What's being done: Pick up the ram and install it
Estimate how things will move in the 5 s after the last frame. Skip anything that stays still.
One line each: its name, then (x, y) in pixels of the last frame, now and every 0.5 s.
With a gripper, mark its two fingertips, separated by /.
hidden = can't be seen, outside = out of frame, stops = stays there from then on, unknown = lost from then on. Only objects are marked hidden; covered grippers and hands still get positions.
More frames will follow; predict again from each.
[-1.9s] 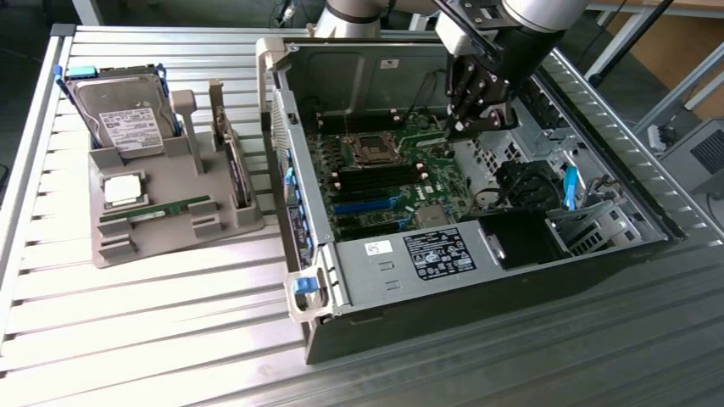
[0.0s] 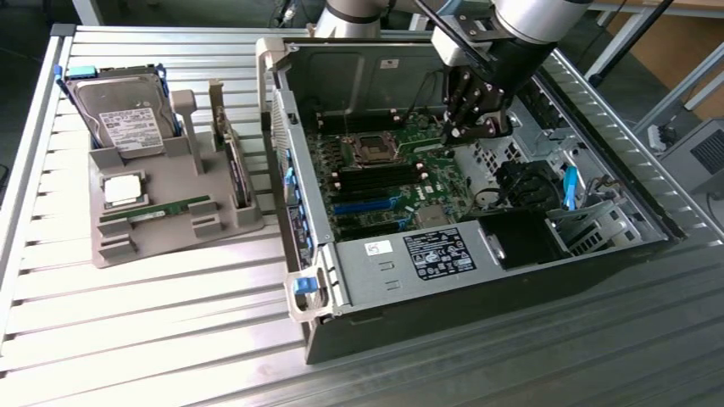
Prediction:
green RAM stick: (436, 145) (435, 147) (433, 149) (433, 151) (432, 153) (430, 155) (428, 157) (421, 161) (416, 164) (411, 165) (407, 167)
black robot gripper: (449, 145)/(447, 139) (448, 147)/(446, 141) (447, 149)/(445, 143) (446, 151)/(443, 146) (444, 153)/(442, 147) (443, 155)/(440, 149) (440, 157)/(438, 151) (434, 161)/(432, 155) (429, 164)/(427, 158) (424, 165)/(422, 160) (419, 167)/(418, 162)

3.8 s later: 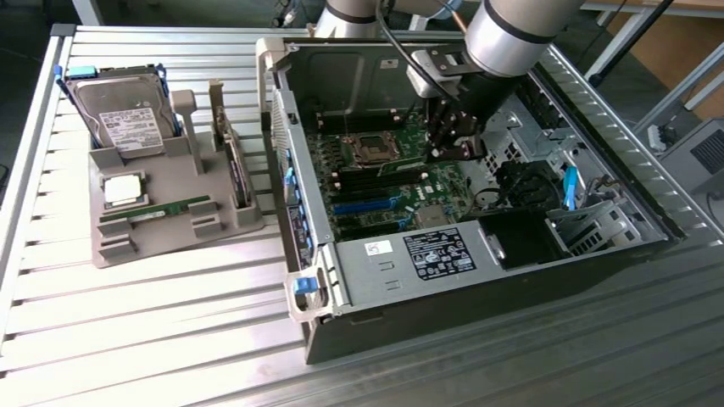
green RAM stick: (417, 163) (413, 165) (408, 167) (404, 168) (394, 167) (392, 166) (390, 166) (389, 168) stops
black robot gripper: (431, 163)/(429, 157) (426, 165)/(424, 159) (421, 167)/(420, 161) (416, 168)/(415, 163) (407, 167)/(406, 161) (404, 166)/(403, 161) (403, 166)/(402, 161) (401, 168)/(400, 162) (399, 170)/(398, 164) stops

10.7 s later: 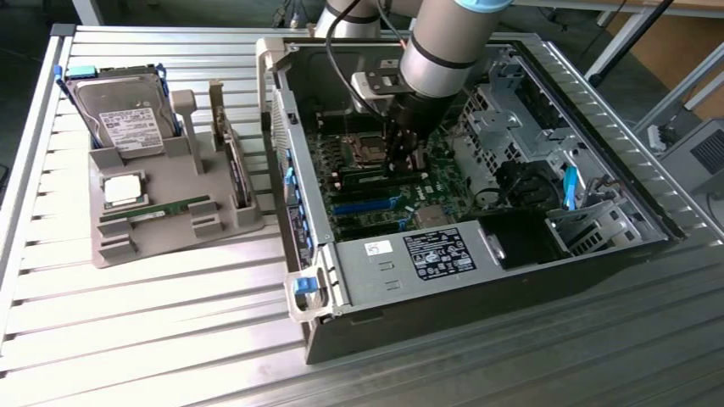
black robot gripper: (390, 176)/(389, 171) (390, 176)/(389, 171) (391, 178)/(388, 168) (393, 174)/(389, 163) (395, 169)/(391, 158) (400, 167)/(396, 156) (405, 165)/(401, 154) (410, 164)/(406, 152) (414, 162)/(411, 151) (420, 162)/(416, 150) (423, 161)/(419, 150)

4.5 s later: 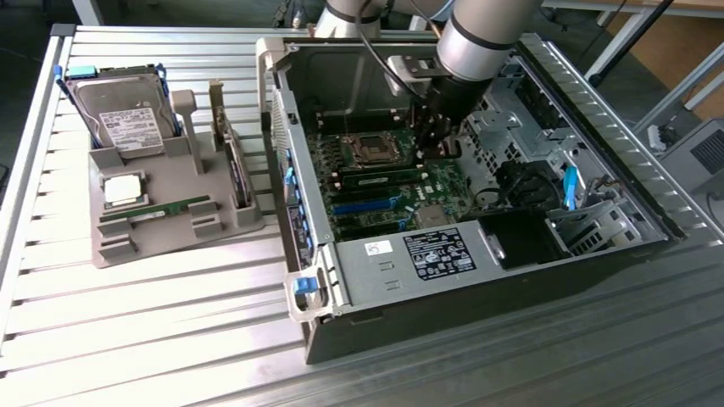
black robot gripper: (420, 162)/(416, 150) (423, 161)/(419, 150) (426, 160)/(423, 149) (432, 160)/(429, 148) (435, 159)/(432, 148) (438, 159)/(435, 148) (441, 158)/(437, 147) (444, 158)/(440, 147) (447, 157)/(444, 146) stops

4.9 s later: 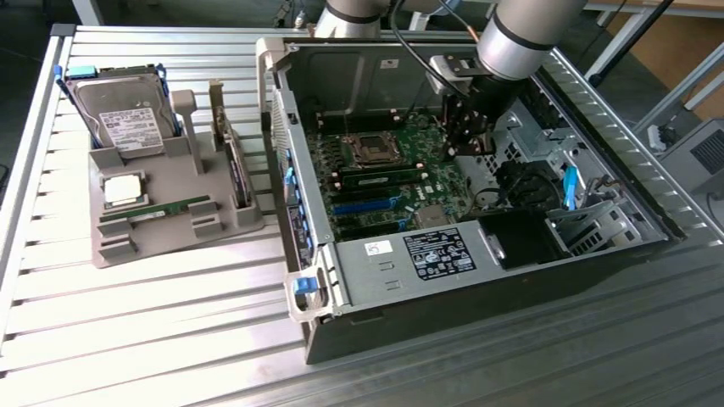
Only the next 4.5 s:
black robot gripper: (451, 157)/(448, 146) (454, 156)/(450, 145) (461, 156)/(457, 145) (471, 155)/(466, 145) (474, 154)/(469, 144) (474, 154)/(470, 146) (467, 155)/(464, 148) (455, 156)/(452, 150) (443, 159)/(441, 154) (432, 162)/(430, 157)

